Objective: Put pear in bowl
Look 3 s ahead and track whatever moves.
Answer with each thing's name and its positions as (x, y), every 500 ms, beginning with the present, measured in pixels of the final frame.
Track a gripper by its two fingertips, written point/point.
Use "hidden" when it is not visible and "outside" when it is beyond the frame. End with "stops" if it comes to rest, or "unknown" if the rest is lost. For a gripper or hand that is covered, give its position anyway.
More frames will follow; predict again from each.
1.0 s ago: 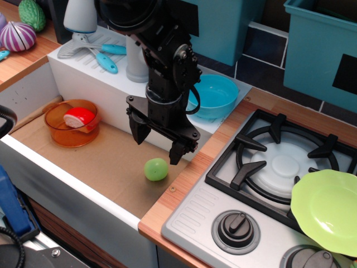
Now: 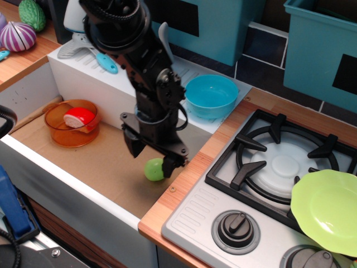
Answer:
green toy pear: (156, 169) (155, 170) (153, 167) (155, 158) (160, 136) (171, 107) (182, 78)
black robot gripper: (135, 157)/(167, 178) (134, 165)/(164, 182) (140, 169)/(163, 180) (140, 160)/(166, 171) (144, 138)/(172, 151) (156, 107)/(181, 123) (167, 76)/(190, 95)

